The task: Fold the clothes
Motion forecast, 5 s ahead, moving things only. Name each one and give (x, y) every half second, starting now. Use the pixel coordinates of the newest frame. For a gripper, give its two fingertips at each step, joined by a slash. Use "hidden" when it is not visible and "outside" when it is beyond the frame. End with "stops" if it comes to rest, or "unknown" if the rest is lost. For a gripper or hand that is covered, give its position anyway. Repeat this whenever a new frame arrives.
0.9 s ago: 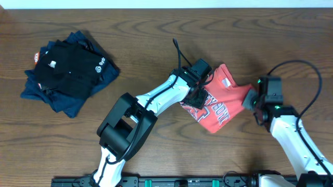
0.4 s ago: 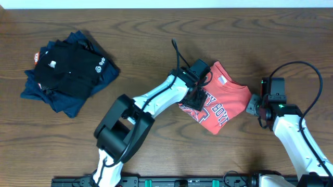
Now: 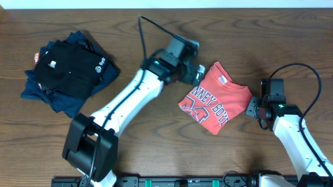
red printed T-shirt: (216, 99) (216, 99) (216, 99) (212, 97) (163, 61) (119, 55) (85, 60) (61, 64) stops
robot's left gripper: (180, 65)/(202, 74) (186, 69)/(201, 76) (201, 78)/(214, 85) (212, 89)/(214, 90) (159, 44)/(161, 44) (74, 31)/(76, 31) (33, 60)/(51, 50) (23, 54)/(43, 38) (108, 63)/(133, 62) (88, 73)/(120, 74) (79, 122)/(113, 127)
robot's right gripper: (250, 106)/(264, 111) (249, 108)/(263, 114) (248, 109)/(262, 115) (248, 110)/(262, 115) (248, 109)/(262, 115) (249, 109)/(263, 115) (249, 110)/(263, 115) (242, 101)/(266, 110) (233, 88)/(256, 93) (256, 97)/(286, 102) (278, 119)/(312, 128)

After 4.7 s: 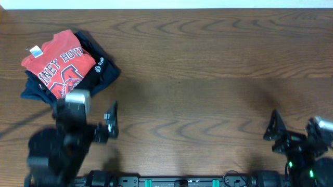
robot's left gripper: (83, 98)/(116, 102) (81, 131)/(114, 136) (83, 139)/(116, 144) (84, 140)/(116, 144) (84, 140)/(116, 145) (84, 140)/(116, 145) (84, 140)/(116, 145) (84, 142)/(116, 146) (88, 127)/(118, 129) (94, 106)/(122, 107) (93, 105)/(121, 105)
robot's right gripper: (275, 110)/(309, 119) (273, 126)/(306, 135) (270, 133)/(302, 142) (269, 113)/(302, 120) (256, 101)/(284, 106) (252, 102)/(280, 106) stops

